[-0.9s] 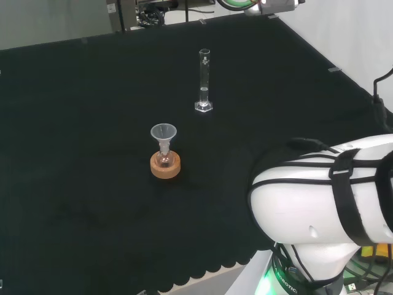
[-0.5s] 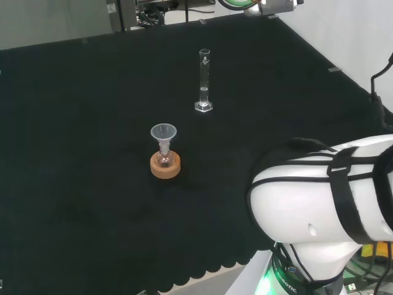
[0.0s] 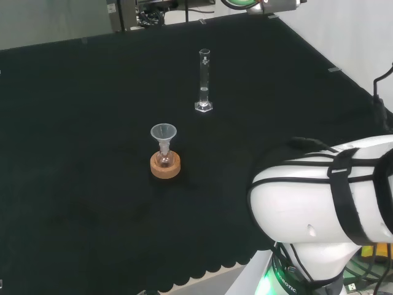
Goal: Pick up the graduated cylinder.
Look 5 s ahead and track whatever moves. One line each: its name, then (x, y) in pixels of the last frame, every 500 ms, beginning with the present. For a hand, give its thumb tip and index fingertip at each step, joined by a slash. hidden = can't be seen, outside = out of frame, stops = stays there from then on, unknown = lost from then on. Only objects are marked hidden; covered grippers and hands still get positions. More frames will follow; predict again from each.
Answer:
black and white robot hand: outside outside (205, 10)/(216, 0) (210, 31)/(222, 11) outside outside (202, 34)/(212, 14) (204, 54)/(208, 32) (211, 60)/(214, 36) (207, 69)/(208, 45) (204, 78)/(202, 55)

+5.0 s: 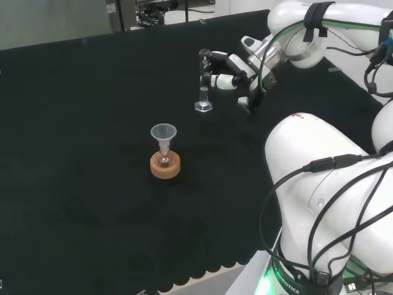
clear glass graduated cylinder: (204, 82) (204, 82) (204, 82) (203, 82) (202, 81) (202, 81) (203, 80) (203, 80) (206, 79) (207, 76) (208, 74)
black and white robot hand: (204, 78)/(202, 55) (199, 80)/(198, 57) (195, 82)/(194, 61) (196, 81)/(194, 62) (196, 80)/(194, 63) (196, 79)/(194, 63) (198, 78)/(196, 64) (198, 77)/(195, 66) (199, 75)/(198, 66) (198, 73)/(197, 64) (198, 71)/(196, 63)

